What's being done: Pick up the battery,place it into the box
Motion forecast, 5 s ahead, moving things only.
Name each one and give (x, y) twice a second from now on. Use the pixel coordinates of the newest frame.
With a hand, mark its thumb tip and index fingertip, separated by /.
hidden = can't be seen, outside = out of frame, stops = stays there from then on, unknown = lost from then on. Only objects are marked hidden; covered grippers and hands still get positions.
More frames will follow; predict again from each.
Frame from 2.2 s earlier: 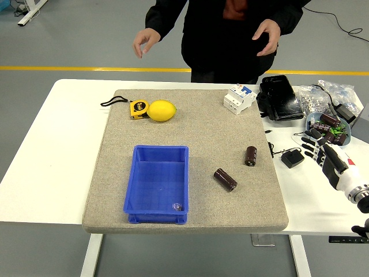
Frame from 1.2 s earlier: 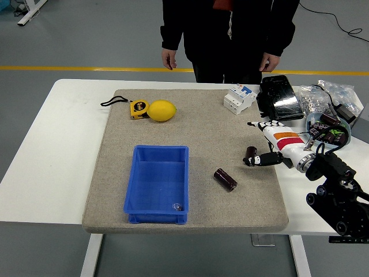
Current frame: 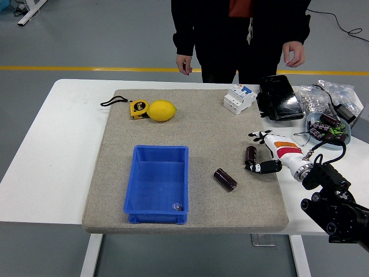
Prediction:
dark brown cylindrical battery: (251, 156) (251, 156) (251, 156) (251, 156) (252, 155) (248, 150) (223, 143) (175, 138) (147, 155) (148, 177) (147, 184)
white and black robot hand: (245, 167)/(248, 135) (244, 168)/(246, 136) (243, 167)/(244, 138) (243, 165)/(245, 144) (244, 162)/(247, 148) (240, 158)/(243, 143) (215, 152)/(218, 136) (168, 150)/(170, 132) (141, 167)/(140, 149) (146, 179)/(138, 144) (175, 173)/(164, 122)
human hand on the left: (189, 72)/(188, 75) (242, 72)/(238, 84) (245, 73)/(242, 83) (226, 76)/(217, 83) (219, 78)/(204, 87) (216, 77)/(204, 87) stops
human hand on the right: (287, 63)/(287, 66) (281, 73)/(289, 83) (298, 73)/(302, 80) (324, 82)/(333, 89) (336, 93)/(356, 103) (332, 92)/(356, 103) stops

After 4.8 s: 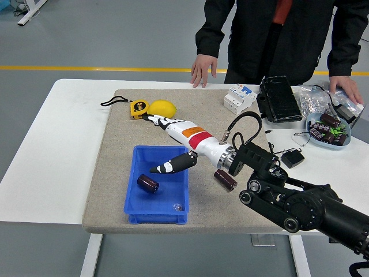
dark brown cylindrical battery: (148, 184) (146, 185) (146, 185) (146, 185) (146, 185) (146, 185) (146, 185) (146, 185) (146, 185) (146, 185) (143, 191)
dark brown cylindrical battery: (225, 179) (225, 179) (225, 179) (225, 179) (225, 179) (224, 179) (223, 177) (213, 167) (193, 146) (165, 151) (168, 171)
white and black robot hand: (150, 171)/(142, 117) (212, 176)/(198, 131) (230, 191)/(213, 161) (233, 194)/(210, 165) (234, 193)/(210, 166) (233, 190)/(209, 165) (230, 189)/(209, 167) (220, 179)/(201, 158) (198, 160)/(181, 134) (172, 165)/(153, 139) (163, 180)/(136, 141)

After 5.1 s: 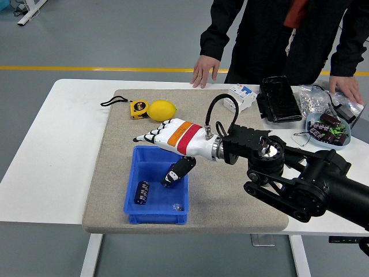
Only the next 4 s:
dark brown cylindrical battery: (142, 193) (150, 193) (151, 194) (145, 191) (152, 183) (165, 176) (223, 173) (228, 181) hidden
dark brown cylindrical battery: (171, 174) (166, 173) (169, 174) (169, 175) (171, 175) (183, 172) (241, 166) (246, 176) (246, 173)
white and black robot hand: (162, 183)/(134, 140) (199, 138)/(188, 93) (260, 124)/(263, 93) (315, 107)/(304, 94) (332, 97)/(320, 100) (335, 96)/(323, 100) (335, 97)/(325, 100) (331, 100)/(324, 102) (326, 105)/(320, 106)
human hand on the left: (214, 79)/(202, 88) (175, 69)/(169, 77) (172, 105)/(162, 117) (175, 186)/(159, 206) (174, 179)/(164, 190) (178, 172)/(178, 183) (214, 168)/(226, 184) (216, 173)/(227, 194) (234, 168)/(236, 185)
human hand on the right: (332, 93)/(355, 103) (317, 80)/(333, 85) (277, 59)/(277, 63) (275, 56)/(277, 60) (271, 62)/(274, 69) (273, 63)/(274, 71) (274, 64)/(273, 70) (273, 62)/(272, 66) (273, 63)/(271, 67)

